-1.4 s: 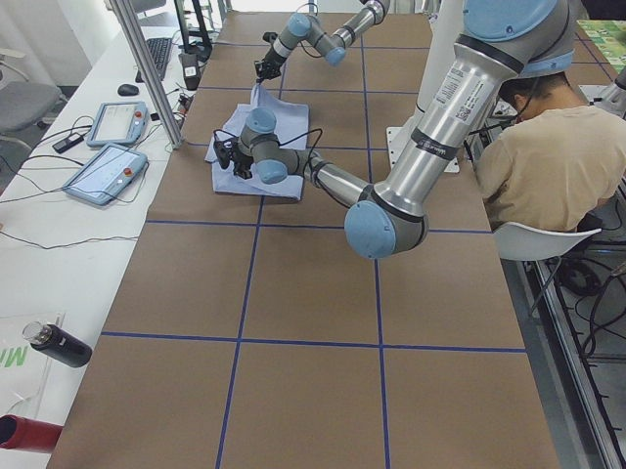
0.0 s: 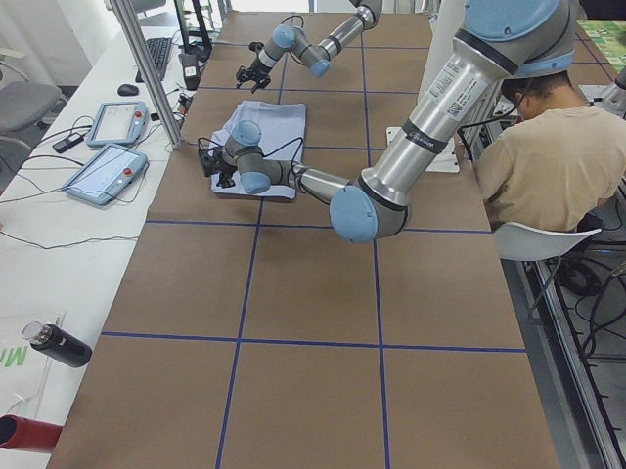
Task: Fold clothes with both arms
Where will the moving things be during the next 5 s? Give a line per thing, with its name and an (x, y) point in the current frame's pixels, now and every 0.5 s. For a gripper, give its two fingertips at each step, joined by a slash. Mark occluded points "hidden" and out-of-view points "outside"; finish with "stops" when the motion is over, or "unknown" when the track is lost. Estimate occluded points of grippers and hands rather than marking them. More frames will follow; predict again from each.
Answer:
robot's right gripper: (239, 89)/(252, 93) (250, 92)/(263, 97) (282, 100)/(295, 102) (291, 104)/(303, 106) (296, 106)/(308, 107) (301, 105)/(312, 106) (302, 107)/(311, 107) (305, 108)/(305, 108) (305, 107)/(305, 107) (304, 106)/(305, 106) (300, 108)/(309, 109)

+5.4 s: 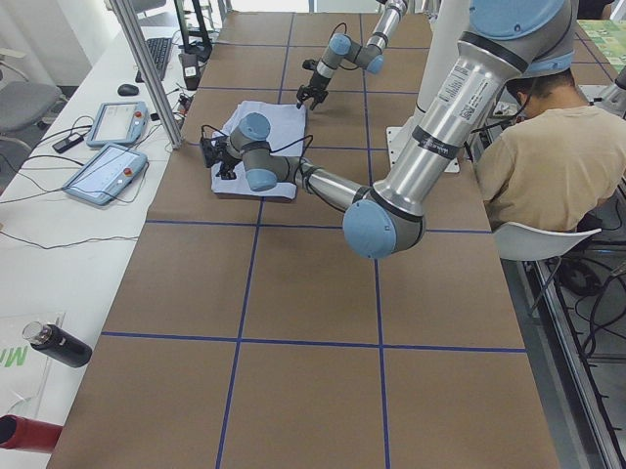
light blue shirt: (261, 149) (261, 149) (261, 149) (262, 148) (263, 148) (279, 144) (306, 139) (323, 136) stops
robot's left gripper: (219, 175)/(216, 164) (218, 175)/(215, 163) (218, 174)/(216, 162) (219, 174)/(216, 162) (219, 175)/(216, 163) (219, 175)/(216, 163) (228, 168)/(225, 156) (268, 155)/(264, 142) (301, 170)/(297, 155) (312, 178)/(307, 164) (314, 185)/(309, 172)
robot's right gripper: (299, 109)/(310, 111) (296, 110)/(308, 112) (295, 111)/(307, 113) (300, 112)/(301, 112) (302, 108)/(302, 108) (318, 105)/(318, 105) (369, 112)/(369, 112) (384, 115)/(390, 113) (347, 98)/(363, 98) (316, 88)/(332, 88) (305, 88)/(321, 89)

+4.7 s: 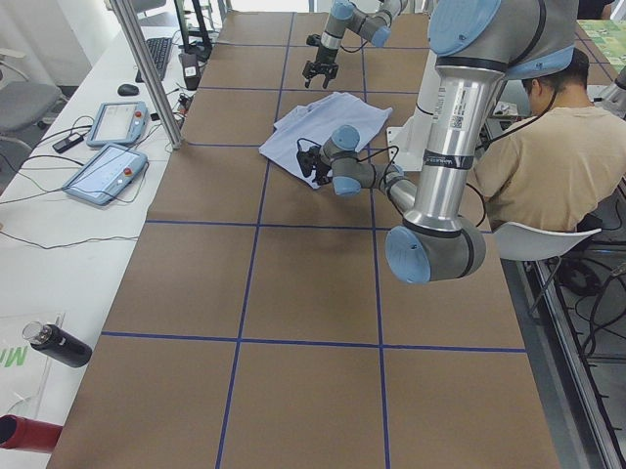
light blue shirt: (324, 136) (324, 136) (324, 136) (324, 136) (323, 136) (314, 141) (305, 145) (297, 149) (294, 149) stops
robot's left gripper: (314, 180)/(309, 167) (313, 188)/(307, 175) (310, 191)/(305, 178) (313, 191)/(308, 179) (315, 189)/(312, 180) (309, 184)/(309, 184) (262, 179)/(262, 178) (223, 167)/(223, 166) (222, 166)/(220, 155) (226, 169)/(225, 157) (227, 171)/(225, 160)
robot's right gripper: (308, 88)/(324, 89) (304, 89)/(321, 89) (304, 90)/(320, 90) (304, 89)/(320, 90) (304, 90)/(321, 90) (304, 90)/(321, 90) (306, 91)/(323, 92) (313, 98)/(329, 98) (338, 119)/(352, 118) (345, 129)/(359, 127) (340, 128)/(353, 127)

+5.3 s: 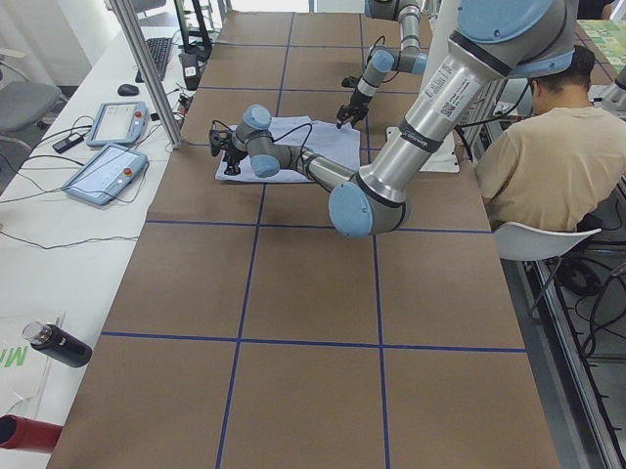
robot's left gripper: (227, 173)/(226, 162) (227, 174)/(226, 162) (227, 174)/(226, 162) (227, 174)/(226, 162) (227, 174)/(226, 162) (229, 172)/(228, 160) (267, 168)/(264, 155) (329, 168)/(324, 156) (356, 176)/(350, 164) (361, 176)/(355, 165) (360, 175)/(356, 166)

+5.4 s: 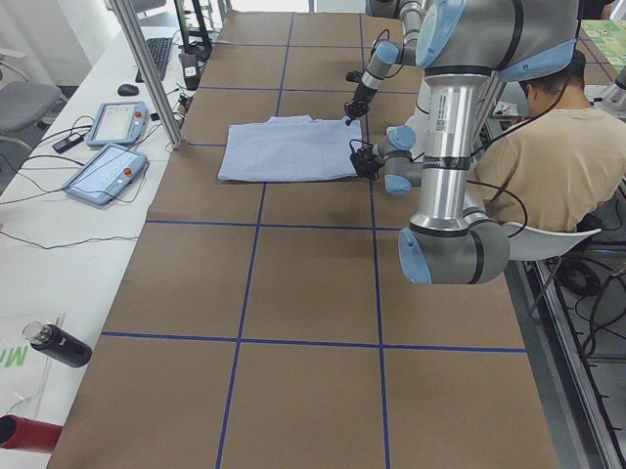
light blue shirt: (291, 149) (295, 148) (298, 147) (293, 148) (286, 150) (278, 151) (270, 152) (261, 151) (257, 150) stops
robot's left gripper: (357, 171)/(357, 171) (361, 161)/(361, 161) (367, 134)/(367, 133) (337, 133)/(336, 133) (305, 143)/(305, 142) (282, 150)/(282, 150) (268, 152)/(268, 152) (253, 150)/(253, 150) (240, 147)/(240, 147) (231, 152)/(231, 152) (225, 159)/(225, 159)
robot's right gripper: (348, 125)/(348, 125) (348, 123)/(349, 123) (348, 105)/(349, 105) (322, 100)/(322, 100) (299, 108)/(300, 108) (279, 111)/(280, 111) (266, 115)/(267, 115) (254, 114)/(254, 114) (243, 107)/(243, 107) (238, 113)/(238, 113) (233, 116)/(236, 116)

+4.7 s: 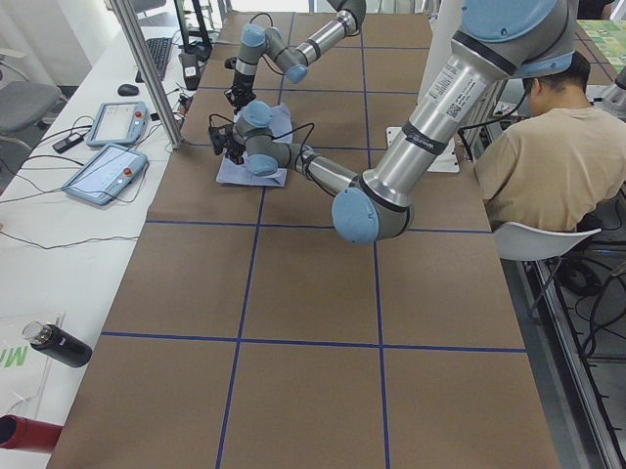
robot's left gripper: (228, 156)/(228, 155) (222, 161)/(220, 157) (209, 162)/(205, 147) (208, 159)/(204, 143) (208, 159)/(205, 143) (209, 157)/(206, 142) (212, 155)/(209, 139) (211, 158)/(209, 141) (208, 164)/(207, 146) stops
robot's right gripper: (237, 115)/(238, 115) (226, 114)/(237, 114) (218, 107)/(238, 107) (244, 115)/(262, 114) (259, 116)/(275, 115) (263, 109)/(279, 108) (258, 112)/(275, 111) (248, 132)/(259, 131) (249, 149)/(249, 149) (247, 151)/(247, 151) (225, 134)/(225, 134)

